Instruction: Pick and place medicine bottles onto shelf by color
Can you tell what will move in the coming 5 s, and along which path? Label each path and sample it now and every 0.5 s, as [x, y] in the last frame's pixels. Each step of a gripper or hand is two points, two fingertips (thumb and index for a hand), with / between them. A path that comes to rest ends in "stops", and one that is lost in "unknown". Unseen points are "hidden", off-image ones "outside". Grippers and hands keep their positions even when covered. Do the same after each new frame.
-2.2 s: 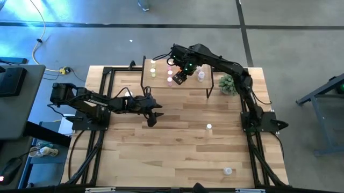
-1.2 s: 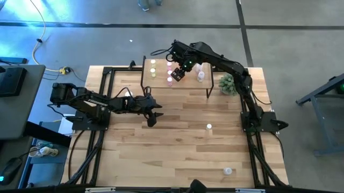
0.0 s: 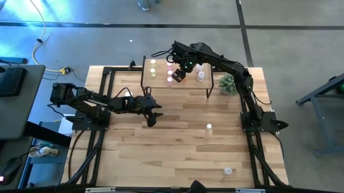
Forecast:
robot's right gripper: [180, 76]/[184, 71] [179, 76]/[184, 72] [179, 76]/[184, 71] [179, 77]/[184, 72] [178, 76]/[183, 71] [178, 76]/[183, 71] [179, 77]/[185, 71] [178, 77]/[184, 70] [180, 75]/[186, 68] [180, 85]/[183, 76] [180, 89]/[183, 80]

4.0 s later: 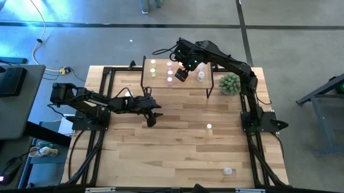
robot's left gripper: [161, 108]/[163, 114] [161, 108]/[163, 114] [161, 108]/[163, 114] [161, 108]/[163, 114] [159, 107]/[161, 113] [154, 105]/[155, 111] stops
robot's right gripper: [180, 75]/[186, 68] [180, 85]/[183, 76] [180, 89]/[183, 80] [181, 85]/[184, 77] [184, 88]/[187, 79] [186, 95]/[187, 86] [194, 108]/[196, 98] [208, 128]/[212, 118] [219, 151]/[223, 142] [224, 168]/[227, 158] [227, 175]/[229, 164]

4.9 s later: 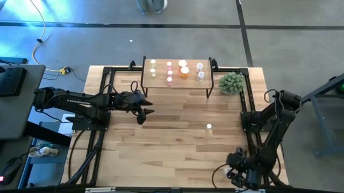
white bottle with purple label: [227, 171] [227, 171] [227, 171] [225, 167] [214, 145] [204, 123] [198, 103] [201, 87] hidden hidden hidden
robot's right gripper: [227, 174]/[229, 164] [226, 175]/[229, 165] [227, 174]/[228, 166] [225, 172]/[226, 167] [211, 162]/[212, 158] [197, 134]/[199, 130] [197, 99]/[200, 96] [204, 82]/[207, 79] [200, 83]/[203, 81] [198, 84]/[201, 81] [199, 82]/[203, 79]

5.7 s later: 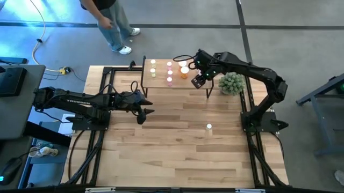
person's hand: [112, 22]/[113, 27] outside [114, 8]/[114, 12] [102, 31]/[104, 34] [105, 28]/[107, 33] [109, 24]/[109, 28] [111, 21]/[110, 26] outside outside outside [107, 24]/[107, 29]
robot's left gripper: [152, 104]/[154, 111] [152, 104]/[154, 111] [149, 102]/[152, 108] [139, 98]/[143, 104] [134, 93]/[138, 98] [128, 89]/[135, 95] [125, 91]/[133, 96] [123, 92]/[132, 95] stops
robot's right gripper: [198, 81]/[203, 78] [199, 78]/[203, 74] [206, 88]/[210, 82] [210, 95]/[214, 90] [209, 101]/[214, 95] stops

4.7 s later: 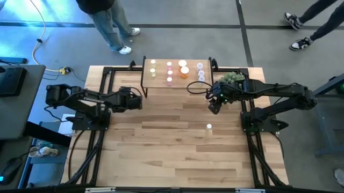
person's hand: outside [107, 24]/[107, 29] [111, 22]/[111, 27] [111, 19]/[111, 25] [112, 16]/[111, 23] [113, 12]/[112, 21] [108, 21]/[105, 28] [107, 21]/[106, 27] [109, 20]/[108, 24] [111, 19]/[110, 24] outside
robot's left gripper: [124, 94]/[133, 95] [126, 95]/[132, 97] [128, 96]/[134, 99] [136, 101]/[140, 104] [149, 110]/[153, 114] [152, 114]/[155, 119] [151, 114]/[153, 119] [150, 115]/[153, 121] [150, 116]/[153, 124] [148, 120]/[151, 128] [144, 121]/[147, 129]

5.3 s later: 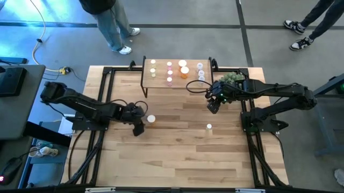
person's hand: outside [112, 23]/[112, 28] [111, 20]/[111, 25] [121, 9]/[120, 15] [123, 2]/[121, 6] [114, 1]/[111, 3] outside outside outside outside outside
robot's left gripper: [142, 117]/[145, 125] [142, 109]/[145, 117] [144, 109]/[148, 117] [146, 111]/[150, 119] [146, 112]/[150, 120] [146, 111]/[149, 119] [143, 110]/[146, 118] [139, 108]/[142, 116] [137, 110]/[140, 118] [138, 114]/[141, 121] [139, 113]/[142, 120]
robot's right gripper: [208, 101]/[212, 95] [208, 101]/[212, 95] [208, 101]/[212, 95] [208, 101]/[212, 95] [208, 101]/[212, 95] [207, 100]/[211, 95] [199, 105]/[202, 100] [184, 110]/[186, 101] [176, 121]/[177, 111] [169, 129]/[169, 119] [163, 132]/[162, 122]

